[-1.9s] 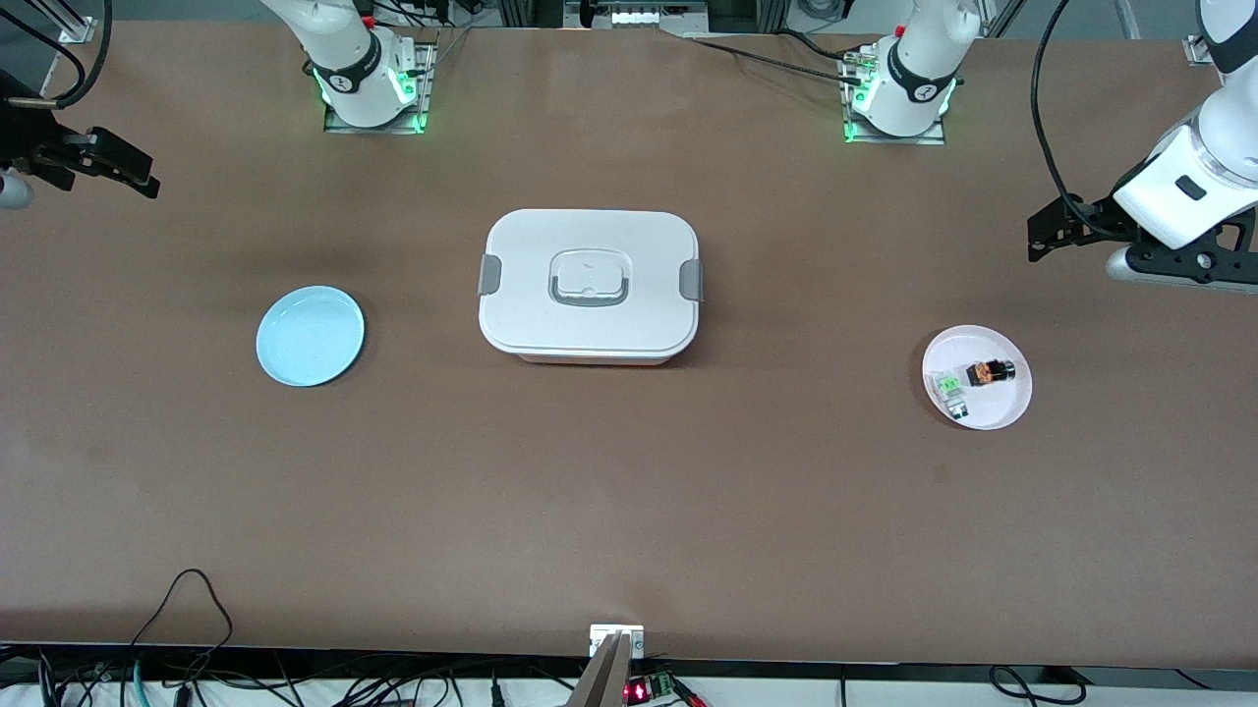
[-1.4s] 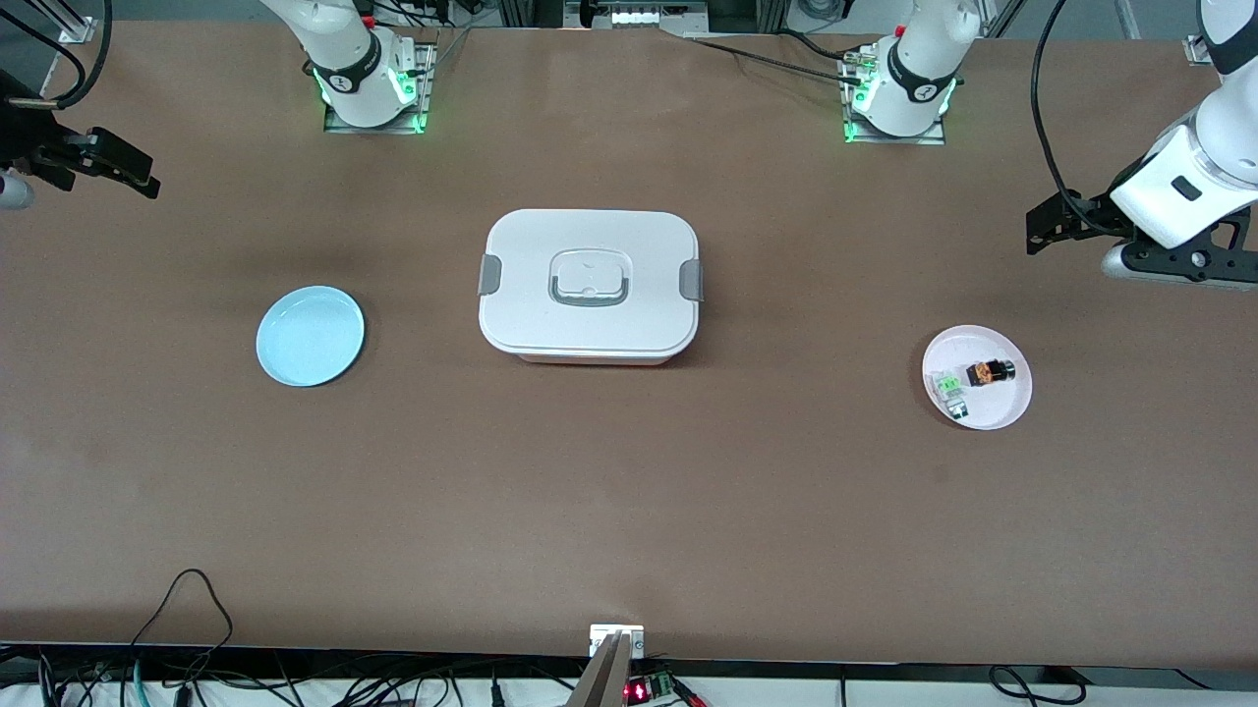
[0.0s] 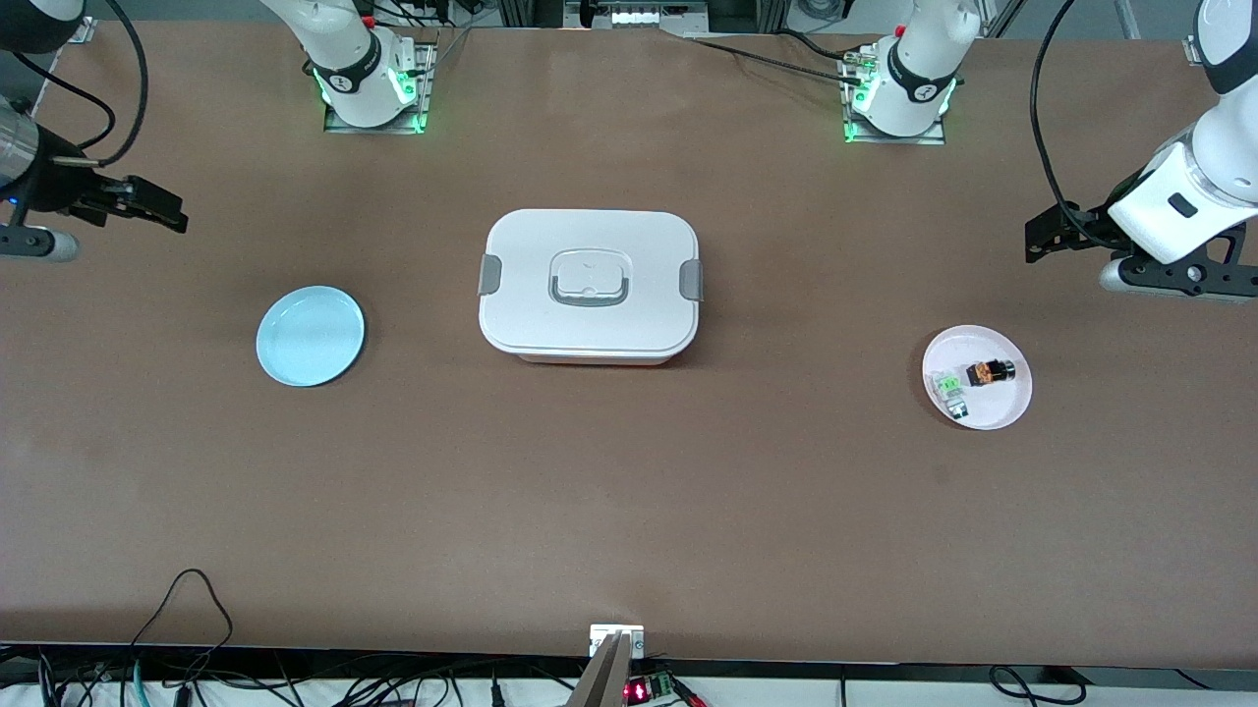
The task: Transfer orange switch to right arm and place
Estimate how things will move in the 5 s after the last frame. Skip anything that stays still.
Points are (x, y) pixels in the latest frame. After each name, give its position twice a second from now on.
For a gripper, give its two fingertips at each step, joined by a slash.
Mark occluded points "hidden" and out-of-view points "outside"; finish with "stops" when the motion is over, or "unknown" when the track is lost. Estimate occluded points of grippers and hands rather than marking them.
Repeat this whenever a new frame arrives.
robot's left gripper: (1029, 256)/(1107, 264) (1032, 261)/(1109, 268) (1035, 279)/(1108, 282) (1073, 288)/(1144, 284) (1046, 325)/(1110, 318) (1013, 350)/(1072, 344) (986, 364)/(1040, 359) (978, 372)/(1029, 367) (973, 381)/(1023, 376) (963, 378)/(1011, 374) (965, 377)/(1002, 374)
robot's right gripper: (111, 223)/(184, 229) (136, 241)/(207, 245) (134, 242)/(205, 246) (134, 242)/(205, 246) (135, 242)/(207, 246) (138, 243)/(209, 246) (155, 246)/(222, 249) (159, 247)/(226, 250) (160, 247)/(226, 250) (160, 247)/(226, 250) (172, 245)/(238, 246)

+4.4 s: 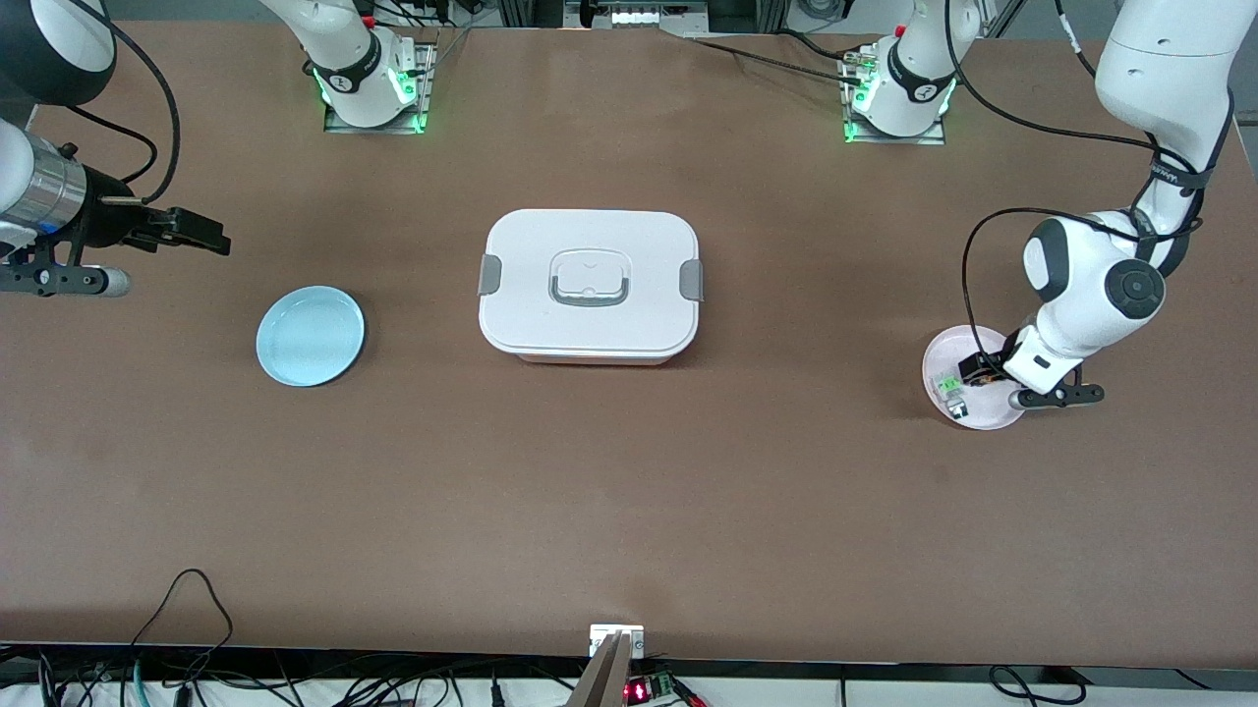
orange and black switch: (991, 371) (991, 371) (992, 375) (999, 385) (1007, 392) (1015, 389) (1001, 370) (928, 349) (821, 366) (713, 344) (662, 319)
robot's left gripper: (966, 379)/(1014, 375) (965, 377)/(1002, 374) (975, 386)/(1013, 384) (981, 394)/(1020, 393) (991, 404)/(1031, 403) (1002, 397)/(1043, 398) (984, 370)/(1020, 382) (909, 335)/(930, 362) (809, 340)/(820, 388) (701, 308)/(708, 364) (616, 267)/(621, 329)
robot's right gripper: (160, 247)/(226, 250) (171, 245)/(237, 246) (171, 244)/(237, 245) (200, 241)/(259, 241) (219, 239)/(272, 237) (268, 230)/(307, 222) (310, 222)/(327, 207) (355, 238)/(346, 233) (453, 238)/(449, 234) (533, 233)/(536, 229) (535, 239)/(538, 240)

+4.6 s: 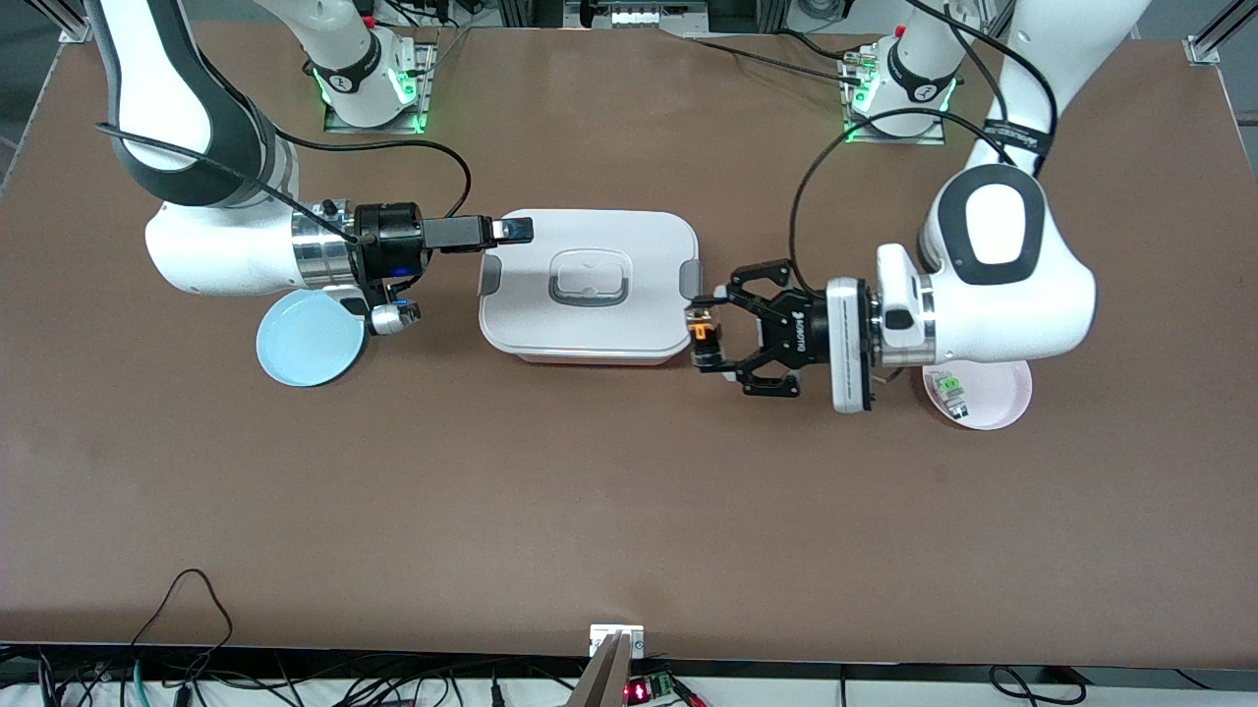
orange and black switch: (704, 342) (657, 316) (611, 291) (568, 267) (564, 265) (564, 265) (564, 265) (563, 265) (562, 265) (536, 275) (509, 284)
robot's left gripper: (691, 305)/(698, 363) (604, 263)/(610, 325) (560, 232)/(565, 293) (558, 232)/(564, 292) (554, 232)/(562, 292) (555, 232)/(562, 293) (554, 232)/(561, 292) (554, 232)/(561, 293) (562, 223)/(572, 304) (587, 219)/(592, 304) (662, 215)/(657, 296)
robot's right gripper: (533, 234)/(535, 230) (536, 239)/(538, 240) (547, 231)/(546, 234) (549, 242)/(549, 253) (553, 245)/(548, 263) (563, 239)/(559, 256) (574, 239)/(573, 250) (576, 241)/(574, 249) (575, 243)/(574, 250) (570, 247)/(571, 251) (523, 273)/(531, 273)

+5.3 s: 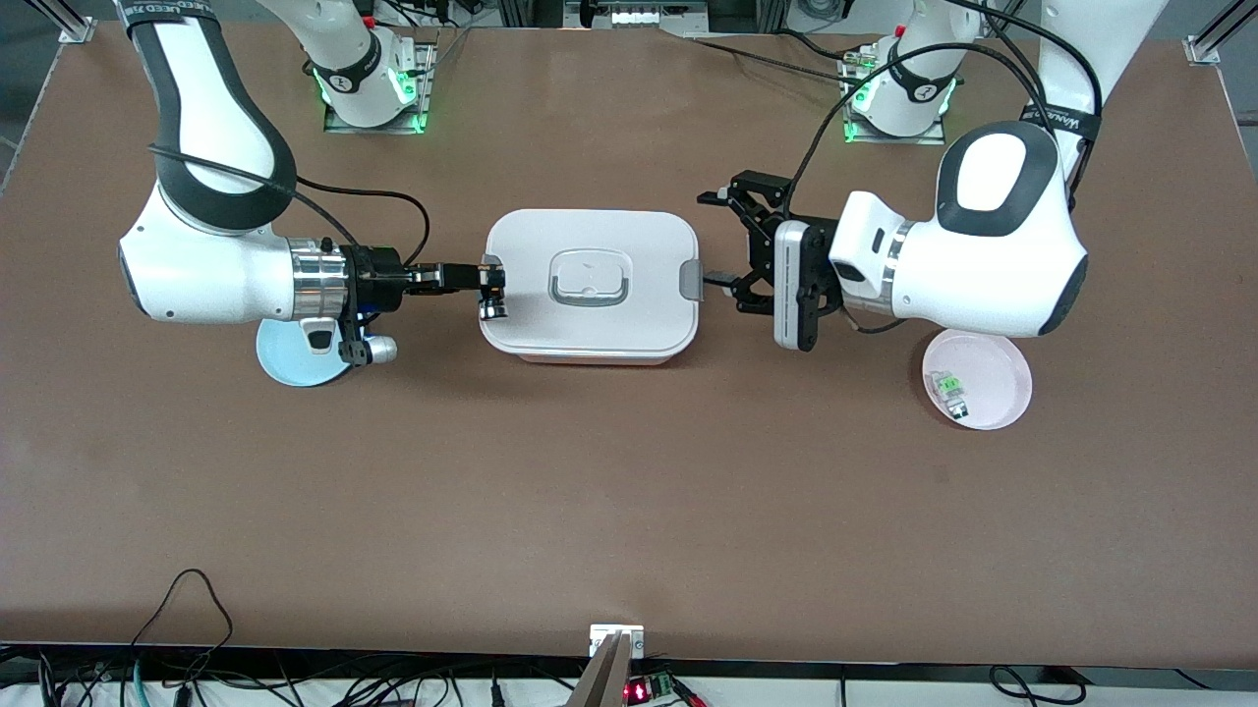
orange and black switch: (491, 291) (431, 314) (370, 318) (310, 318) (302, 320) (294, 321) (293, 323) (302, 326) (308, 326) stops
robot's left gripper: (700, 201)/(703, 273) (748, 205)/(771, 261) (836, 227)/(886, 271) (952, 224)/(1022, 248) (1005, 236)/(1084, 249) (1038, 253)/(1119, 262) stops
robot's right gripper: (491, 282)/(504, 280) (422, 306)/(441, 299) (352, 313)/(372, 297) (287, 322)/(302, 300) (279, 330)/(289, 306) (264, 336)/(270, 312) (276, 343)/(278, 320) (289, 344)/(289, 322) (296, 344)/(297, 323) (302, 344)/(303, 322) (294, 355)/(299, 308)

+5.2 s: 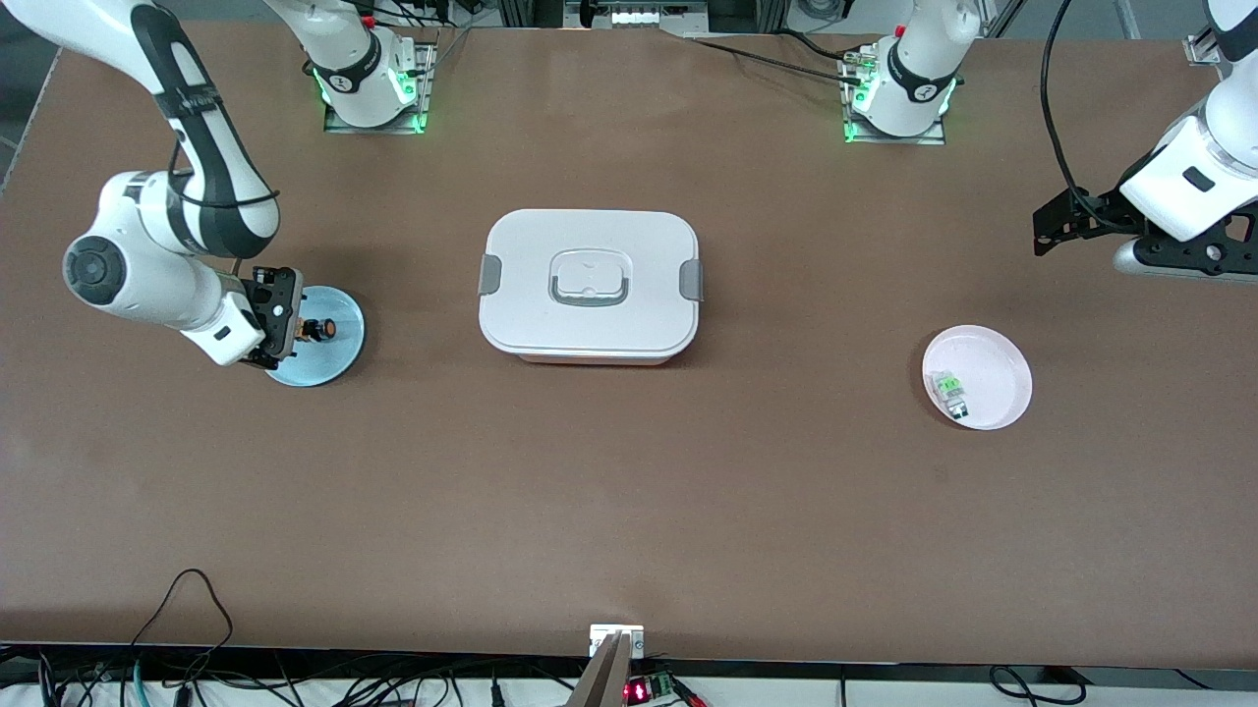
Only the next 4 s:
robot's right gripper: (289, 354)/(299, 301) (269, 338)/(300, 284) (244, 308)/(301, 274) (210, 257)/(279, 263) (43, 243)/(120, 263) (30, 225)/(111, 240) (32, 199)/(114, 208) (29, 198)/(113, 207) (31, 186)/(114, 194)

